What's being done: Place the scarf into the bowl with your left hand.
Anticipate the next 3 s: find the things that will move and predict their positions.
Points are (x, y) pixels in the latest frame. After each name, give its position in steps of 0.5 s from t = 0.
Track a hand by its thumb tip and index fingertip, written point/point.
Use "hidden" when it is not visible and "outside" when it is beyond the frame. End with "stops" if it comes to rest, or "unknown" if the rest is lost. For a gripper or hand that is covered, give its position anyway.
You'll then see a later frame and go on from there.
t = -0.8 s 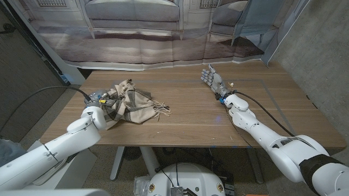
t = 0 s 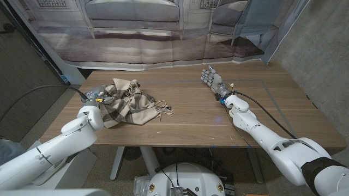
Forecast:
left robot hand: (115, 99)/(112, 86) (119, 96)/(110, 84) (121, 91)/(110, 81) (122, 87)/(110, 79) (124, 82)/(110, 76) (124, 77)/(110, 71) (124, 72)/(110, 65)

